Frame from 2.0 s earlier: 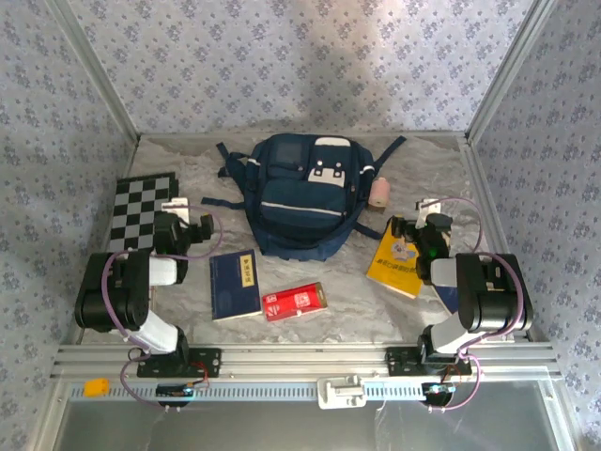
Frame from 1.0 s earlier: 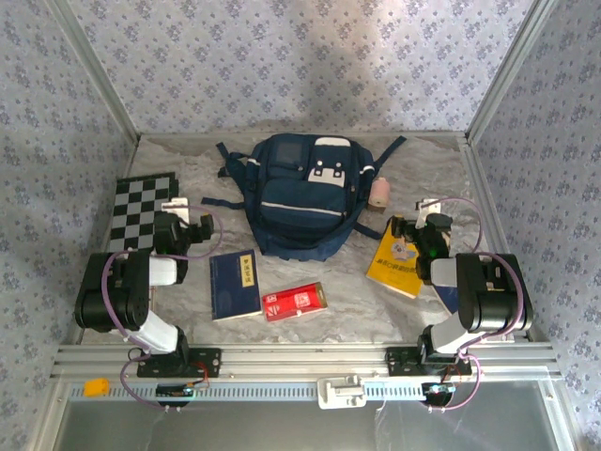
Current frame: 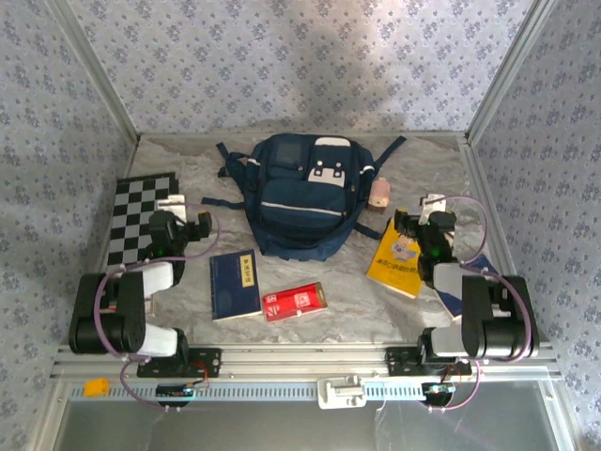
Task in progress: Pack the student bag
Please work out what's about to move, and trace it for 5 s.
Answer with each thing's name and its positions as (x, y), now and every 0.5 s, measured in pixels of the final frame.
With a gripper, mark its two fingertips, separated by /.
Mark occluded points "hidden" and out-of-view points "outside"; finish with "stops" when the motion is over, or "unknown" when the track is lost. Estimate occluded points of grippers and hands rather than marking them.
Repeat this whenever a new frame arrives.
navy blue backpack: (307, 195) (307, 195) (307, 195) (307, 195) (280, 180) (276, 180) (271, 180) (270, 179) (270, 183) stops
robot's left gripper: (170, 214)/(202, 212) (164, 202)/(195, 193) (180, 221)/(203, 204) (213, 235)/(237, 221) (208, 234)/(234, 220) (212, 236)/(238, 222) (250, 234)/(277, 224) (255, 232)/(282, 223) (232, 220)/(259, 210) (244, 215)/(270, 214) (277, 247)/(296, 253)
robot's right gripper: (404, 209)/(437, 211) (426, 199)/(455, 214) (381, 215)/(409, 228) (317, 228)/(346, 236) (259, 216)/(288, 220) (293, 200)/(320, 209) (316, 197)/(334, 206) (322, 196)/(323, 197) (310, 209)/(311, 210) (308, 215)/(309, 216) (306, 210)/(307, 211)

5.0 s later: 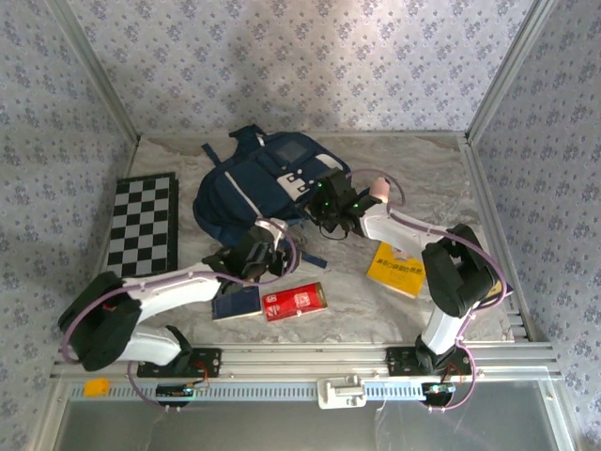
navy blue backpack: (268, 186) (266, 187) (265, 188) (265, 188) (264, 189) (267, 188) (271, 186) (276, 185) (280, 184) (282, 184) (286, 183)
robot's left gripper: (277, 247)/(296, 253) (282, 235)/(301, 238) (288, 226)/(301, 228) (297, 224)/(297, 224) (289, 228)/(289, 228) (276, 232)/(276, 232) (282, 235)/(282, 235) (288, 235)/(288, 235) (290, 236)/(290, 236) (291, 238)/(291, 238) (270, 239)/(270, 239)
robot's right gripper: (306, 210)/(307, 211) (303, 210)/(303, 211) (302, 210)/(302, 211) (301, 211)/(302, 212) (301, 211)/(302, 211) (306, 209)/(306, 209) (324, 189)/(325, 189) (326, 186)/(339, 200) (297, 212)/(309, 226) (305, 219)/(305, 219) (321, 203)/(321, 204)

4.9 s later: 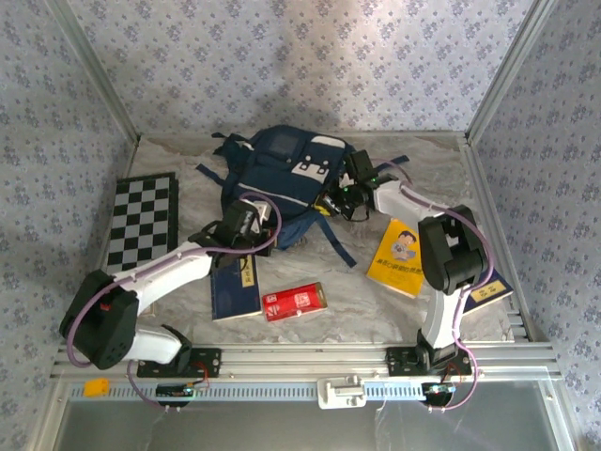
navy blue backpack: (285, 183) (288, 183) (293, 184) (295, 184) (299, 185) (301, 186) (302, 187) (303, 186) (301, 188) (298, 189) (297, 190)
robot's left gripper: (272, 239)/(272, 239) (277, 239)/(277, 239) (284, 238)/(284, 238) (286, 240)/(286, 240) (268, 237)/(268, 237) (285, 235)/(285, 235) (290, 238)/(290, 238) (276, 232)/(276, 232) (242, 214)/(242, 214) (236, 194)/(236, 194) (235, 207)/(248, 203)
robot's right gripper: (318, 207)/(318, 207) (320, 200)/(332, 211) (289, 221)/(303, 235) (305, 229)/(305, 229) (335, 214)/(336, 215) (312, 221)/(333, 234) (305, 230)/(318, 241) (316, 232)/(317, 232) (323, 230)/(324, 230) (307, 233)/(308, 233) (315, 227)/(333, 237)

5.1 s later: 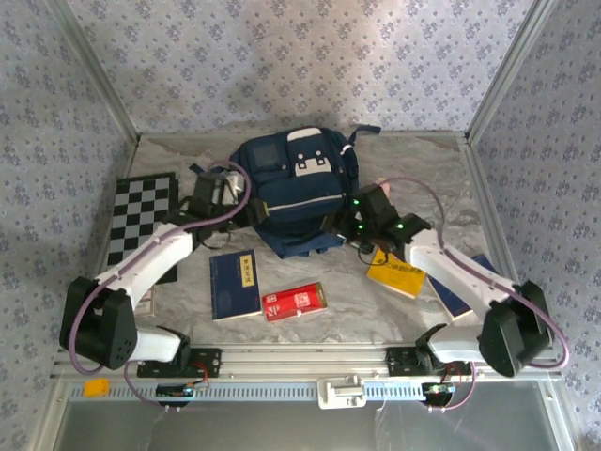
yellow book: (402, 257) (402, 257) (402, 257) (397, 253) (397, 253) (396, 251) (395, 250) (395, 250) (401, 253) (384, 213) (346, 195)
robot's left gripper: (250, 214)/(264, 210) (314, 246)/(329, 246) (353, 250)/(368, 251) (359, 246)/(374, 247) (362, 253)/(376, 254) (360, 254)/(373, 255) (360, 254)/(372, 255) (360, 255)/(373, 256) (356, 248)/(370, 249) (318, 215)/(333, 211) (302, 205)/(313, 196)
robot's right gripper: (328, 227)/(348, 238) (402, 250)/(421, 269) (403, 264)/(420, 283) (398, 260)/(413, 278) (395, 263)/(408, 278) (395, 254)/(407, 270) (394, 253)/(400, 263) (400, 260)/(401, 262) (403, 257)/(404, 259) (388, 224)/(389, 225) (349, 207)/(350, 208)

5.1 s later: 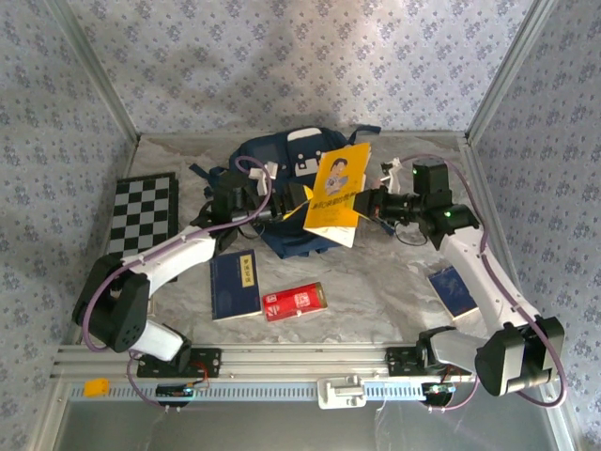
yellow book: (338, 192) (326, 179) (328, 179) (330, 178) (331, 177) (332, 176) (351, 194) (371, 210) (386, 219) (391, 221) (392, 221)
robot's left gripper: (301, 203)/(312, 194) (308, 195)/(312, 187) (310, 192)/(311, 191) (315, 186)/(315, 184) (318, 185)/(319, 183) (314, 189)/(315, 188) (305, 204)/(313, 201) (294, 217)/(313, 229) (310, 219)/(322, 231) (311, 217)/(318, 223) (317, 225)/(322, 229)
robot's right gripper: (347, 204)/(348, 205) (342, 197)/(342, 197) (345, 199)/(347, 201) (350, 202)/(363, 218) (344, 184)/(350, 200) (345, 196)/(347, 199) (355, 209)/(356, 211) (385, 235)/(386, 237) (393, 236)/(395, 238) stops

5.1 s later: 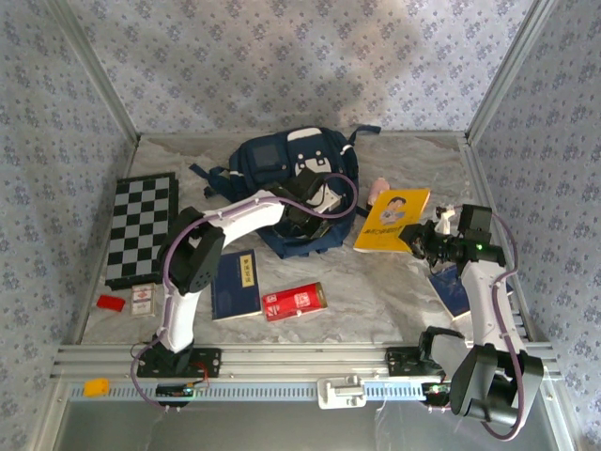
navy blue backpack: (297, 191) (297, 191) (295, 191) (293, 195) (280, 193) (275, 193) stops
yellow book: (393, 221) (391, 222) (362, 225) (317, 210) (301, 199) (290, 196) (285, 197) (285, 197) (279, 187) hidden hidden
robot's left gripper: (317, 226)/(321, 229) (319, 221)/(319, 221) (312, 192)/(312, 192) (306, 181)/(306, 181) (299, 176)/(300, 176) (297, 174)/(297, 174) (295, 172)/(296, 172) (296, 173)/(297, 173) (298, 174)/(298, 174) (298, 190)/(298, 190) (313, 220)/(322, 224)
robot's right gripper: (397, 235)/(398, 237) (396, 236)/(397, 238) (372, 239)/(373, 241) (321, 216)/(322, 218) (300, 205)/(302, 206) (290, 213)/(292, 214) (302, 210)/(315, 215) (299, 229)/(303, 230) (299, 211)/(303, 211) (328, 207)/(342, 210) (423, 231)/(443, 248)

